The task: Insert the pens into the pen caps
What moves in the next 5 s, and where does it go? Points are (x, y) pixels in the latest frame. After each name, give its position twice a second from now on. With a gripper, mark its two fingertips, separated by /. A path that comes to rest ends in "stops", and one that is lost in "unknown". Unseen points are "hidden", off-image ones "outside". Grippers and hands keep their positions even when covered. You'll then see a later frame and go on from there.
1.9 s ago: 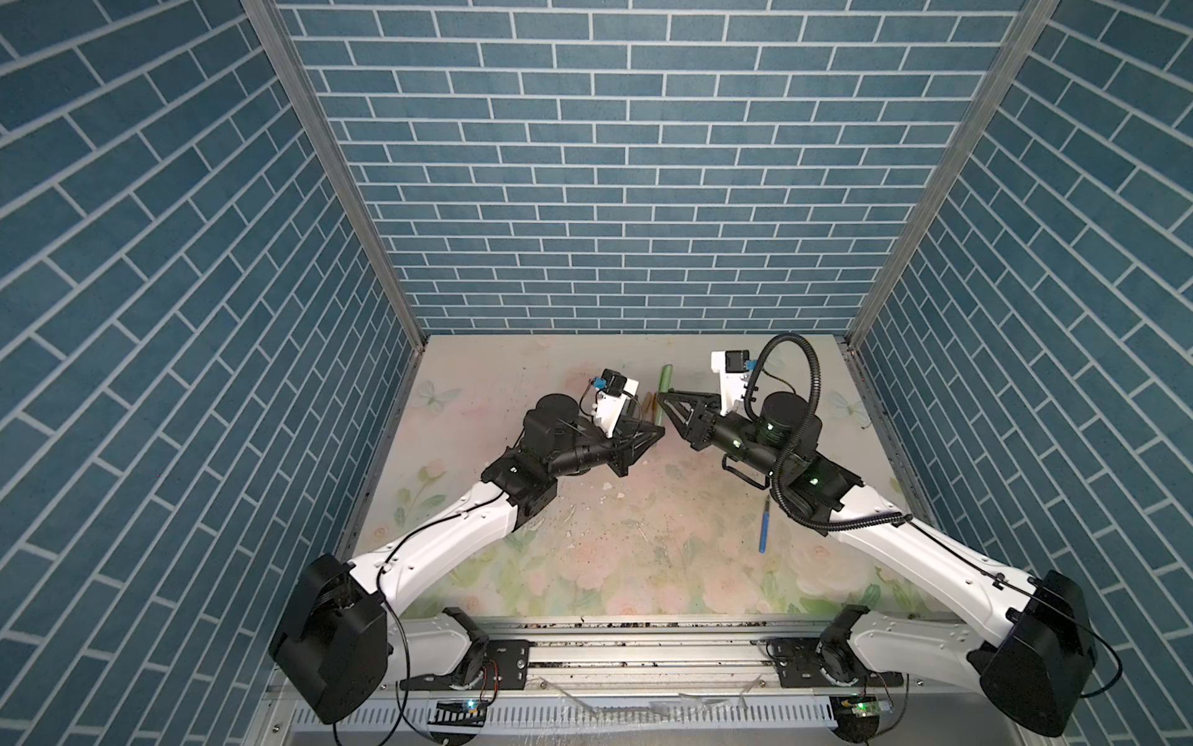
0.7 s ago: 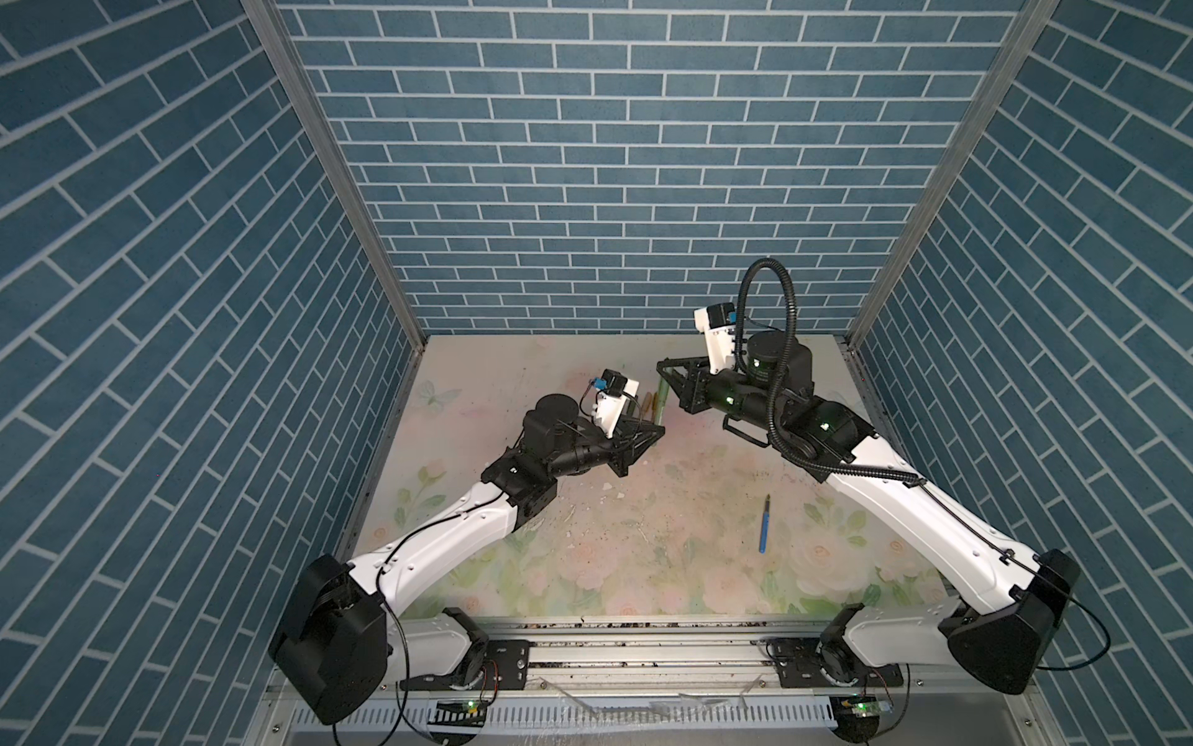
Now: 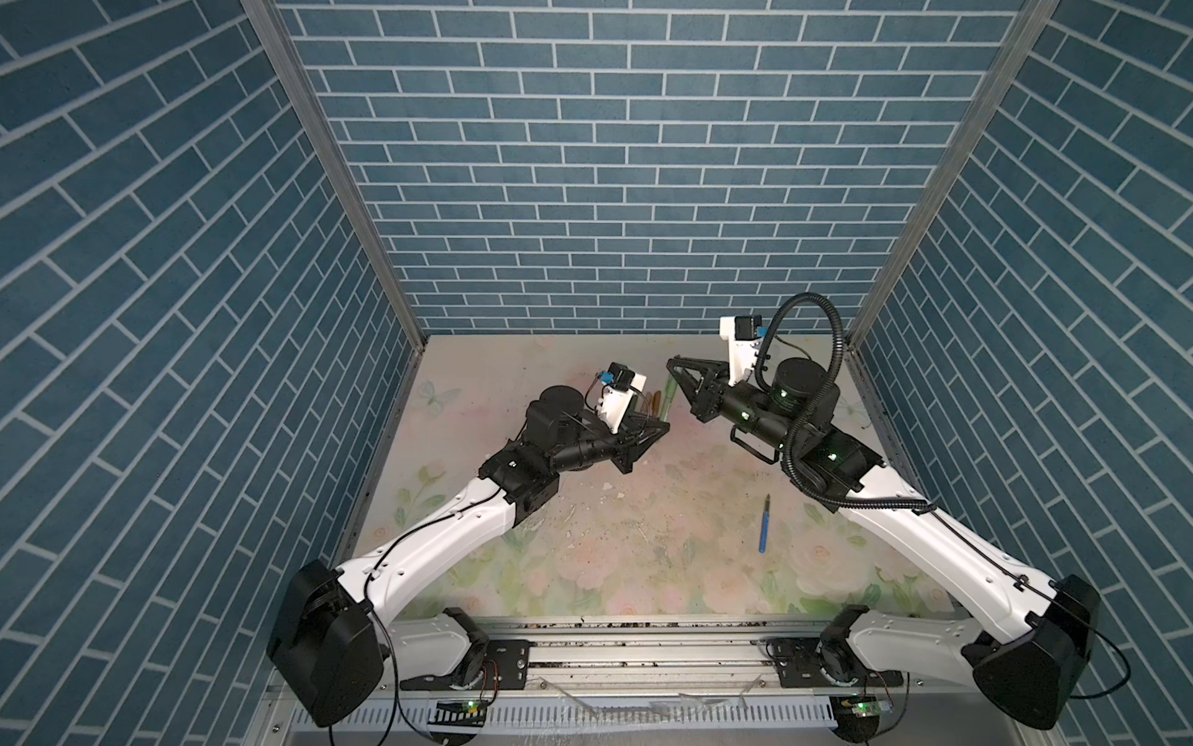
light green capped pen: (669, 394) (672, 395) (660, 386) (659, 384) (658, 382) (670, 368) (693, 359) (685, 411) (672, 435) stops
robot's left gripper: (663, 420)/(667, 423) (668, 422)/(672, 425) (657, 415)/(661, 418) (659, 414)/(662, 416) (659, 413)/(662, 416) (645, 404)/(671, 421) (611, 391)/(651, 409) (560, 398)/(609, 400) (560, 398)/(608, 399) (559, 398)/(607, 399) (552, 394)/(600, 394)
robot's right gripper: (667, 368)/(671, 367) (673, 370)/(677, 369) (670, 376)/(688, 371) (655, 385)/(666, 382) (653, 386)/(658, 384) (655, 384)/(659, 383) (703, 341)/(707, 341) (679, 420)/(682, 421) (669, 430)/(673, 432) (668, 421)/(677, 425) (711, 434)/(723, 438)

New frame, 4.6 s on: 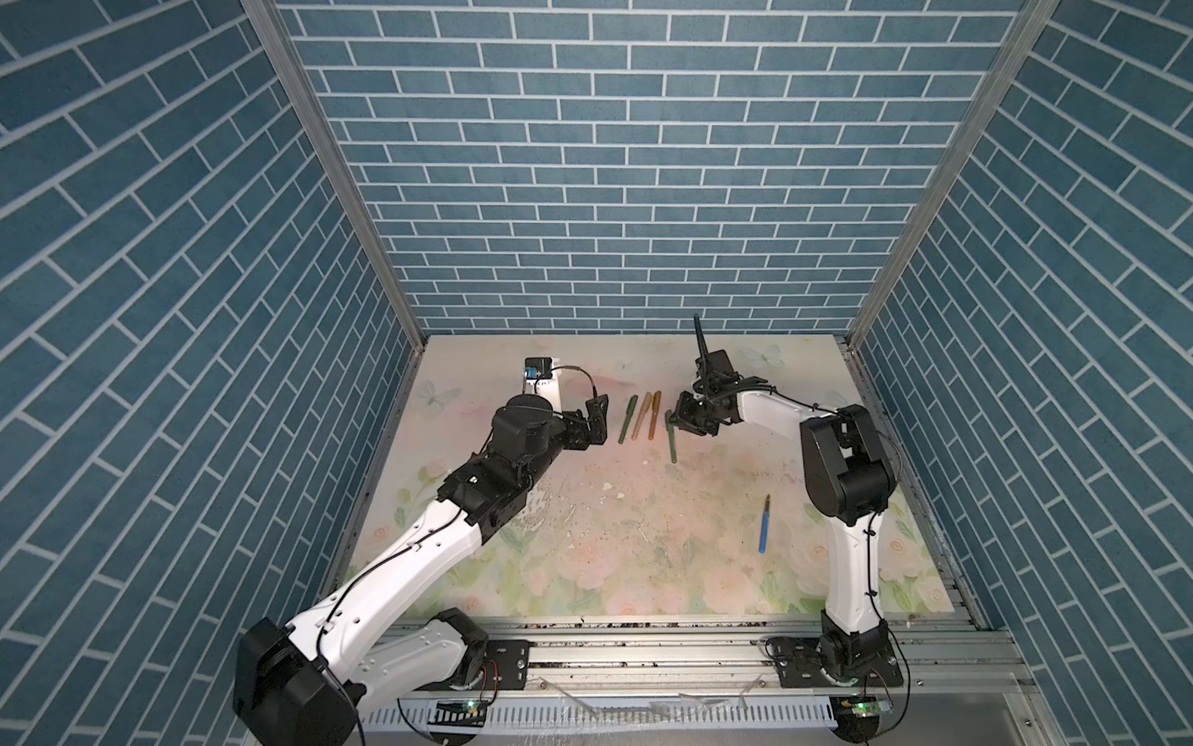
robot's left gripper: (557, 398)/(606, 398) (549, 393)/(598, 392) (539, 389)/(583, 387) (541, 419)/(575, 420) (547, 413)/(572, 419) (553, 429)/(570, 434) (554, 429)/(566, 434) (556, 430)/(563, 432) (558, 433)/(564, 435) (567, 448)/(573, 450) (631, 493)/(637, 496)
robot's right gripper: (670, 420)/(679, 425) (719, 446)/(731, 450) (768, 506)/(783, 509) stops

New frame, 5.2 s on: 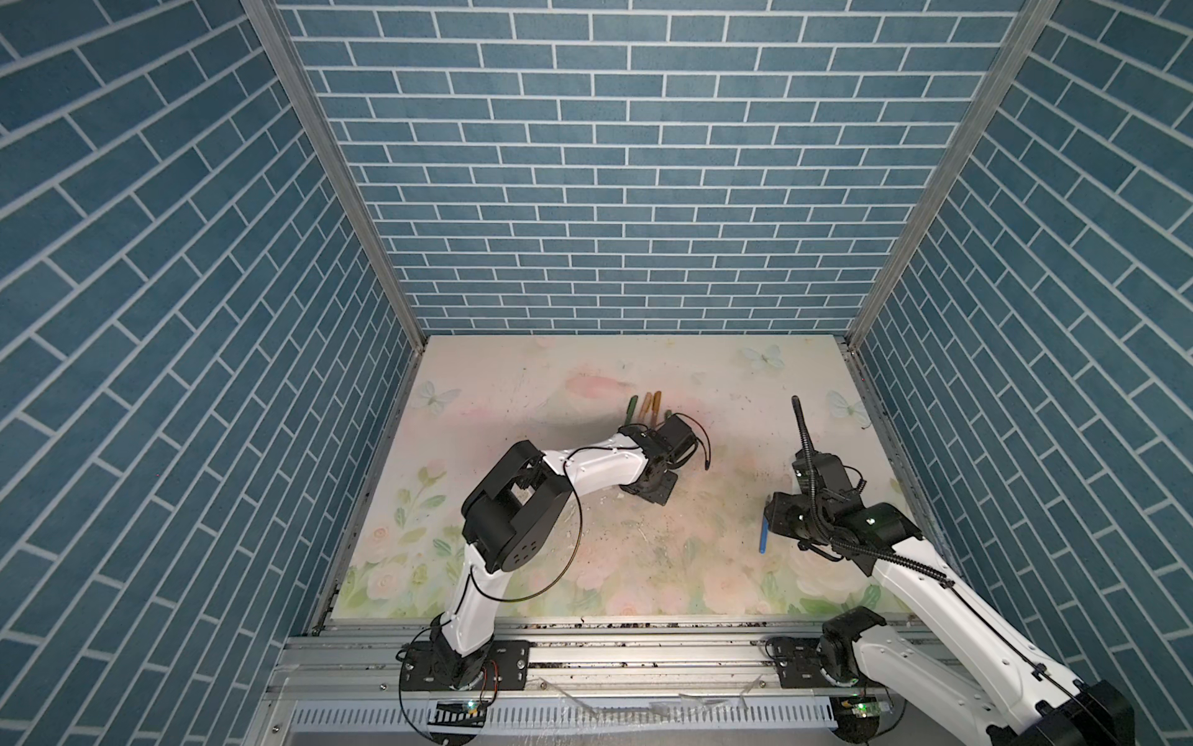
blue pen: (764, 524) (764, 524) (764, 524) (764, 524) (764, 524) (764, 518) (742, 490) (708, 464) (701, 459) stops
robot's left gripper: (646, 487)/(652, 491) (647, 488)/(667, 498) (648, 464)/(683, 483) (641, 453)/(678, 472) (615, 466)/(656, 483) (612, 465)/(652, 482) (634, 475)/(665, 491) (675, 487)/(692, 496) (691, 483)/(702, 488) (700, 478)/(704, 480) (698, 475)/(700, 476)
robot's right gripper: (766, 511)/(779, 515) (771, 518)/(785, 522) (772, 517)/(790, 522) (769, 525)/(784, 529) (764, 527)/(773, 530) (762, 518)/(767, 520) (738, 489)/(742, 490) (706, 462)/(709, 463) (698, 458)/(701, 458) stops

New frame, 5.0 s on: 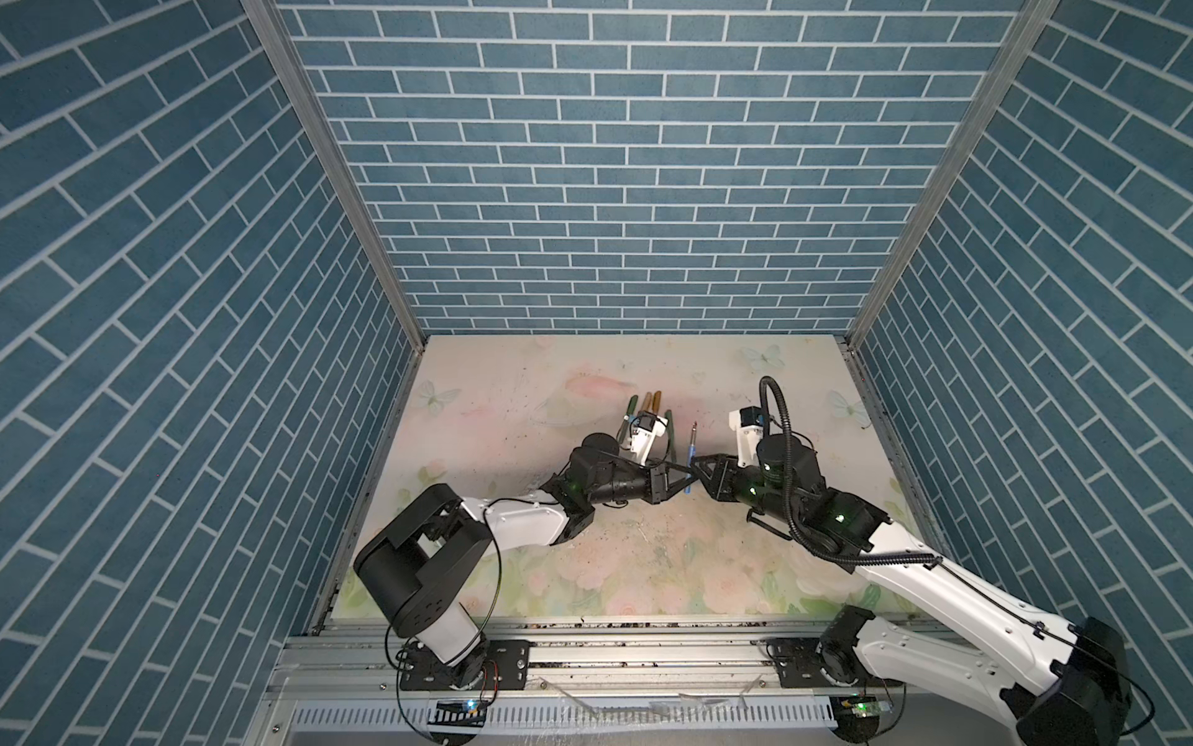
blue pen: (692, 459) (625, 397) (594, 391) stops
robot's left gripper: (695, 474)/(697, 474) (618, 385)/(623, 387) (596, 409)/(601, 410) stops
robot's right gripper: (692, 461)/(700, 462) (690, 455)/(701, 457) (652, 483)/(674, 486) (646, 490)/(668, 490) (648, 492)/(665, 491) (654, 478)/(662, 477) (654, 489)/(662, 489) (653, 488)/(661, 487) stops

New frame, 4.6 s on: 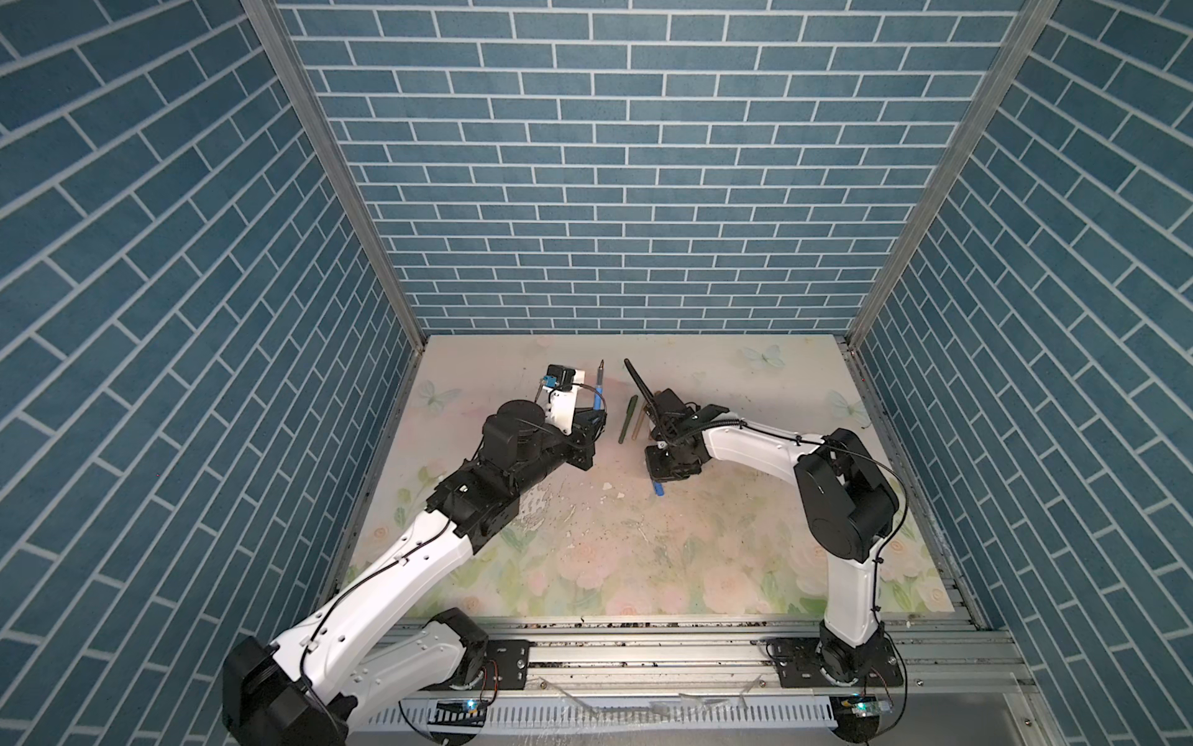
blue pen: (598, 394) (598, 394) (599, 394) (600, 394) (603, 394) (611, 395) (616, 398) (620, 401) (625, 404) (635, 411) (645, 420)
blue pen cap: (656, 483) (658, 483) hidden hidden hidden hidden hidden hidden (677, 360) stops
robot's left gripper: (600, 412)/(605, 413) (600, 411)/(605, 413) (601, 411)/(605, 413) (601, 412)/(606, 413) (603, 412)/(608, 414) (613, 412)/(617, 414) (625, 419)/(629, 422) (629, 421)/(633, 424) (628, 419)/(632, 422) (634, 425)/(638, 428) (646, 436)/(649, 439)
robot's right gripper: (653, 476)/(662, 475) (654, 479)/(662, 478) (651, 482)/(659, 481) (649, 483)/(655, 482) (662, 463)/(667, 462) (684, 445)/(689, 445) (693, 390)/(698, 389) (677, 355)/(681, 354) stops

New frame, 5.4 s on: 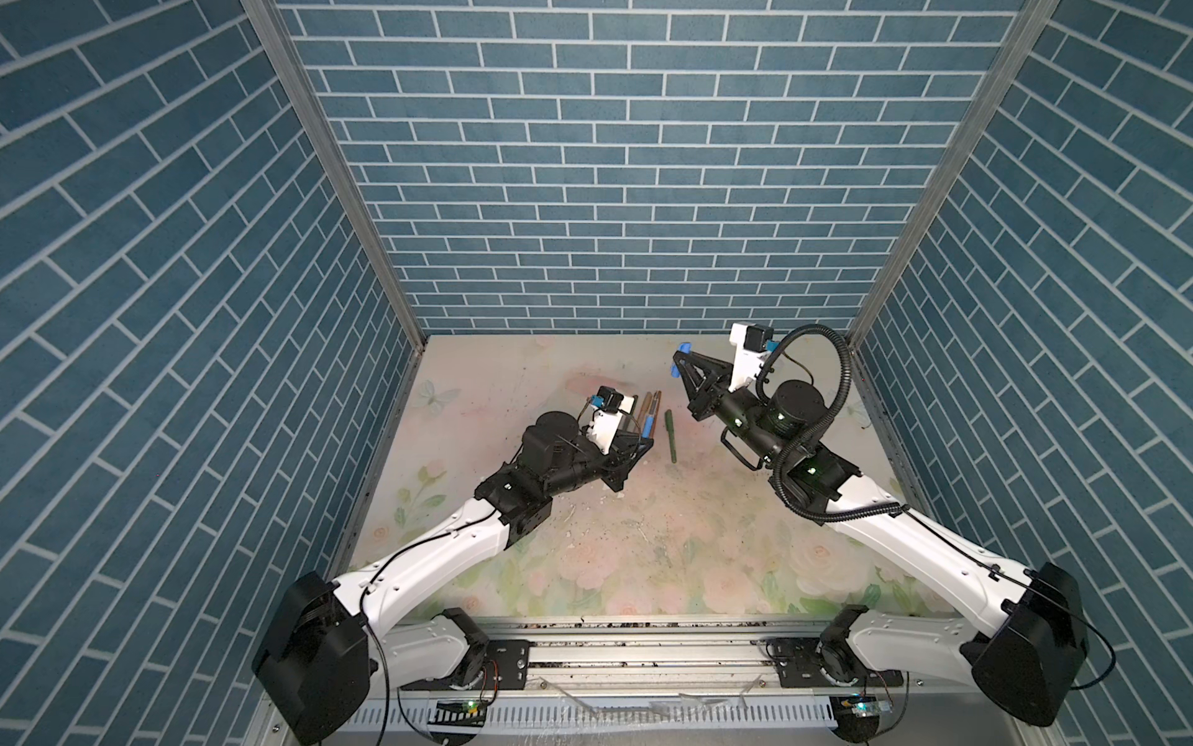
blue pen: (649, 423) (650, 423) (651, 423) (651, 424) (651, 426) (652, 429) (652, 427) (651, 426) (657, 420) (669, 413) (677, 408)
blue pen cap: (680, 360) (673, 370) (667, 374) (663, 380) (662, 385) (663, 388) (661, 395) (657, 402) (663, 396) (677, 389) (684, 386)
robot's left gripper: (649, 440)/(653, 443) (650, 441)/(654, 444) (650, 441)/(654, 444) (650, 441)/(654, 444) (650, 443)/(653, 446) (651, 447)/(655, 449) (653, 442)/(656, 445) (650, 443)/(653, 446) (653, 435)/(657, 438) (667, 427)/(670, 429) (673, 428)/(676, 430)
robot's right gripper: (677, 353)/(681, 352) (668, 365)/(671, 364) (664, 366)/(667, 365) (659, 377)/(662, 376) (656, 381)/(659, 380) (658, 386)/(661, 385) (657, 388)/(660, 387) (652, 398)/(654, 397) (658, 395)/(661, 394) (671, 392)/(674, 391) (680, 387)/(682, 386)

